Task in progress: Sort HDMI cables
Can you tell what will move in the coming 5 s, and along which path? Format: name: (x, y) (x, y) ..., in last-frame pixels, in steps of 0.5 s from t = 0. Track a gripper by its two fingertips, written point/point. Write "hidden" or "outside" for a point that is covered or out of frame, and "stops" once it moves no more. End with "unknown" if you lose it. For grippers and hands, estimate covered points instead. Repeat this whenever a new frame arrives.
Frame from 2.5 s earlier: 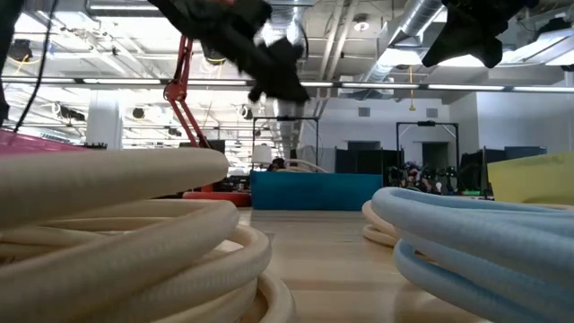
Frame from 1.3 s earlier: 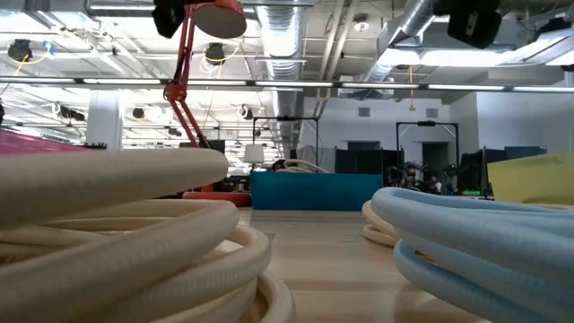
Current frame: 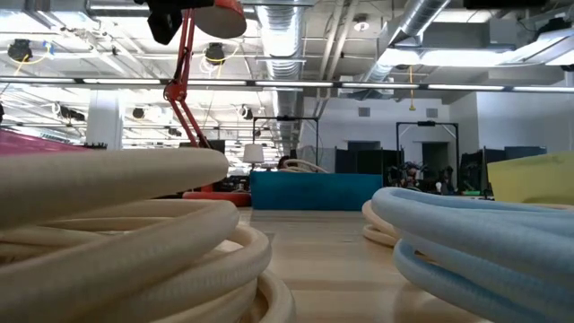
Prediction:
light blue coiled HDMI cable: (511, 251) (511, 251) (511, 251) (504, 259) (498, 271) (498, 271) (498, 271) (493, 270) (486, 259) (483, 214) (482, 203)
robot's right gripper: outside outside outside outside outside outside outside outside outside (515, 98)/(515, 98) (411, 31)/(411, 31)

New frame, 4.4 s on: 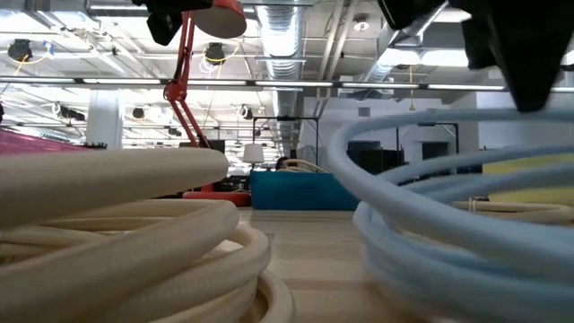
light blue coiled HDMI cable: (484, 217) (480, 199) (489, 215) (489, 215) (489, 215) (473, 216) (442, 185) (414, 106) (295, 48) (226, 33) (191, 47)
beige coiled HDMI cable: (469, 231) (469, 231) (469, 231) (469, 231) (469, 231) (459, 229) (443, 227) stops
robot's left gripper: (211, 5)/(211, 4) (211, 5)/(211, 4) (210, 2)/(210, 1) (210, 2)/(210, 1) (210, 2)/(210, 1) (210, 2)/(210, 1) (210, 2)/(210, 1) (210, 2)/(210, 1) outside outside outside
robot's right gripper: (532, 114)/(532, 114) (432, 44)/(432, 44) (416, 13)/(416, 13) (447, 56)/(440, 72) (486, 165)/(474, 164) (449, 181)/(447, 180) (449, 180)/(449, 180) (418, 70)/(418, 70) (364, 12)/(364, 12) (267, 1)/(267, 1) (236, 7)/(236, 7)

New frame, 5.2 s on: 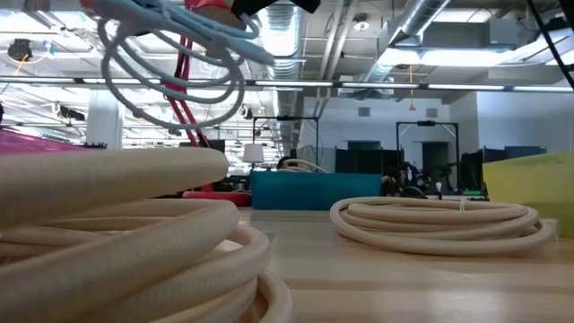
light blue coiled HDMI cable: (177, 52) (181, 64) (181, 65) (166, 63) (113, 60) (46, 62) (14, 44) (2, 16) hidden hidden hidden
robot's left gripper: outside (190, 3)/outside outside outside outside outside outside outside outside outside outside
robot's right gripper: (241, 14)/(241, 14) (240, 26)/(240, 26) (240, 27)/(240, 27) (231, 9)/(241, 25) outside/(309, 14) outside outside outside stops

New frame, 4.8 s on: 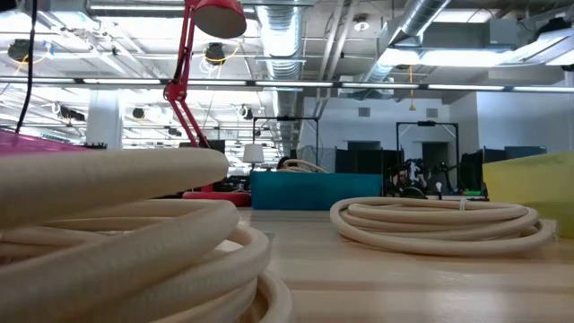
beige coiled HDMI cable: (441, 226) (441, 226) (441, 226) (441, 226) (441, 226) (441, 226) (441, 226) (442, 226) (440, 213) (425, 139) (434, 24)
robot's right gripper: outside outside outside outside outside outside outside/(491, 101) outside/(505, 217) (534, 253)/(524, 250) (425, 139)/(422, 139) (427, 11)/(426, 13)

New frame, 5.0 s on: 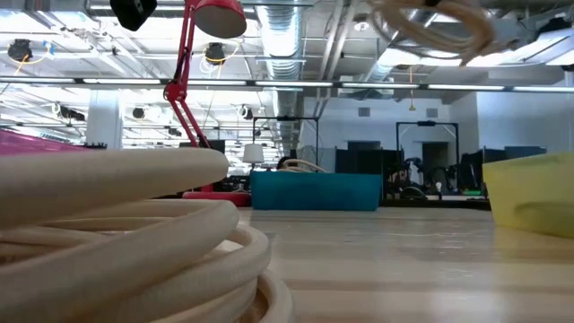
beige coiled HDMI cable: (434, 24) (413, 40) (343, 72) (327, 125) (318, 166) (314, 175) (313, 178) stops
robot's right gripper: (427, 11)/(426, 13) (409, 33)/(409, 34) (334, 63)/(335, 64) (312, 118)/(313, 118) (308, 161)/(309, 162) (304, 164)/(309, 166) (304, 122)/(311, 128) (317, 72)/(317, 73) (315, 47)/(315, 47) outside outside

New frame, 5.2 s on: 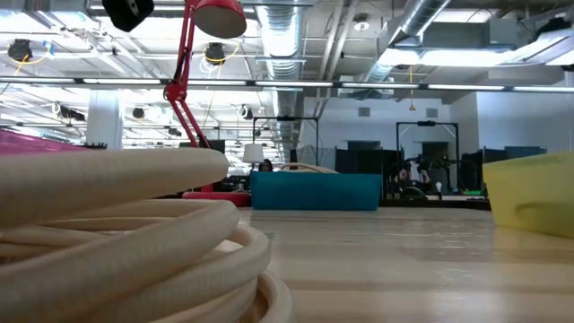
robot's left gripper: outside outside outside (138, 22)/outside outside (95, 73)/(53, 22) (193, 64)/(176, 26) (234, 49)/(226, 10) (174, 37)/outside (156, 37)/(147, 21) (161, 164)/(152, 158)
robot's right gripper: outside outside outside outside outside outside outside outside outside (414, 5)/(414, 5) (412, 11)/(412, 11)

